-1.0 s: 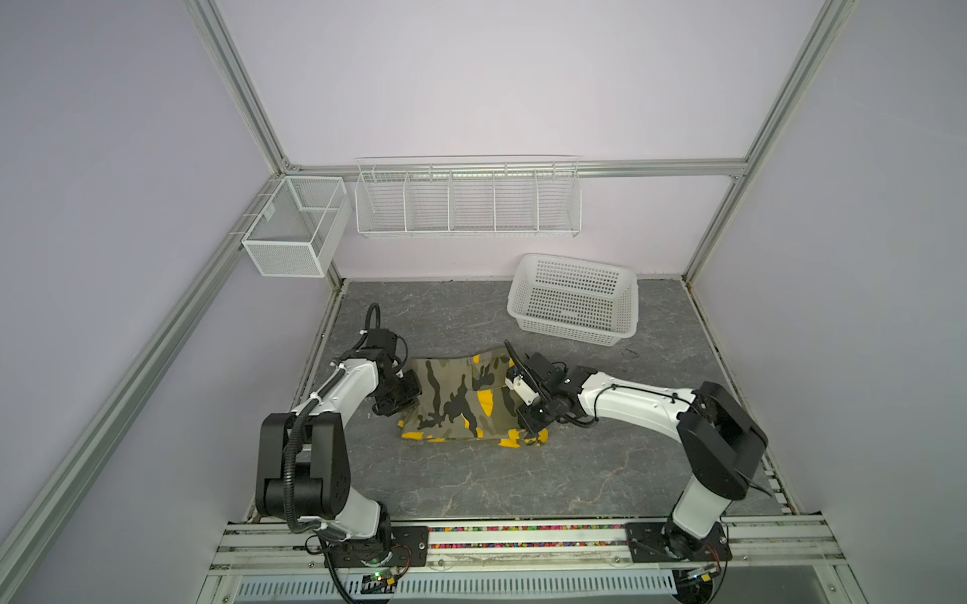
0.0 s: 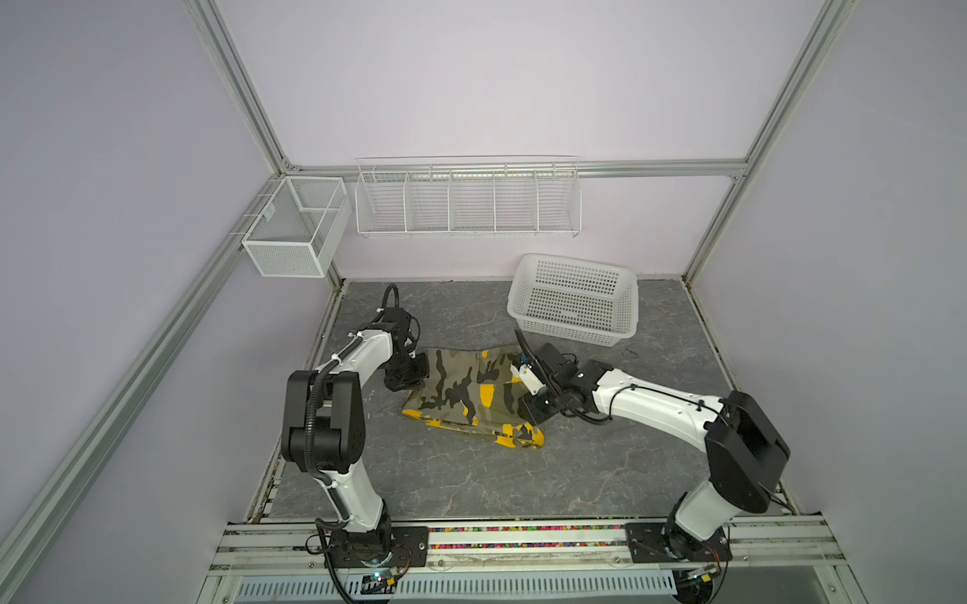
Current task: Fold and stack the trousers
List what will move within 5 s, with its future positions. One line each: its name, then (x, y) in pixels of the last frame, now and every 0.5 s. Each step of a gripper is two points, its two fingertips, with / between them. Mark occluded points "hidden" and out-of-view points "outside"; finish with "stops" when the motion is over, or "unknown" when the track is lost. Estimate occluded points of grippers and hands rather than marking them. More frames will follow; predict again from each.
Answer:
camouflage trousers: (474, 394) (477, 394) (478, 394) (475, 397) (474, 397) (474, 397) (475, 397) (476, 397) (478, 397) (442, 374) (424, 358)
robot's left gripper: (422, 386)/(423, 386) (423, 388)/(424, 388) (423, 389)/(423, 389) (420, 379)/(424, 378) (426, 381)/(438, 377) (419, 397)/(433, 393) (444, 378)/(469, 376) (487, 400)/(513, 403) (498, 415)/(524, 419) (459, 390)/(484, 393) (435, 355)/(458, 363)
robot's right gripper: (519, 414)/(532, 407) (500, 360)/(511, 355) (519, 374)/(527, 370) (523, 378)/(537, 372) (529, 420)/(539, 414) (528, 412)/(541, 405) (523, 385)/(534, 380) (525, 378)/(540, 373) (568, 362)/(591, 361) (574, 363)/(597, 363) (575, 365)/(598, 365)

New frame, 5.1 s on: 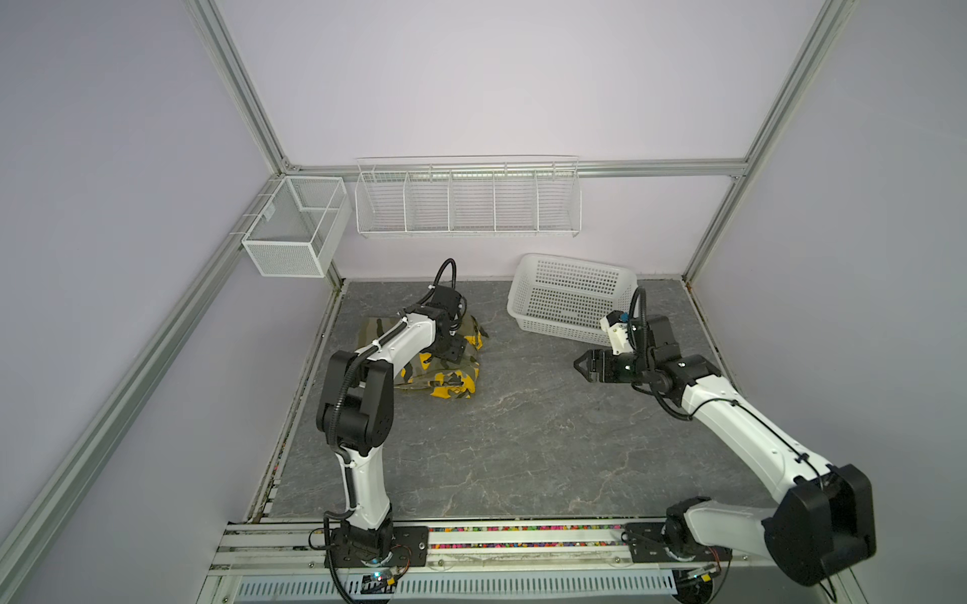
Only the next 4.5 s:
camouflage trousers: (422, 355) (421, 355) (419, 352) (413, 336) (407, 320) stops
robot's left gripper: (434, 349)/(458, 356) (410, 373)/(441, 370) (412, 390)/(439, 383) (411, 368)/(432, 362) (401, 350)/(422, 343) (402, 341)/(425, 333) (381, 350)/(416, 345) (381, 379)/(417, 376) (379, 354)/(415, 352) unknown
robot's right gripper: (575, 364)/(598, 365) (574, 359)/(601, 362) (574, 360)/(601, 364) (575, 362)/(601, 366) (577, 360)/(604, 365) (582, 357)/(609, 362) (617, 348)/(644, 357) (642, 367)/(674, 375) (627, 362)/(657, 362) unknown

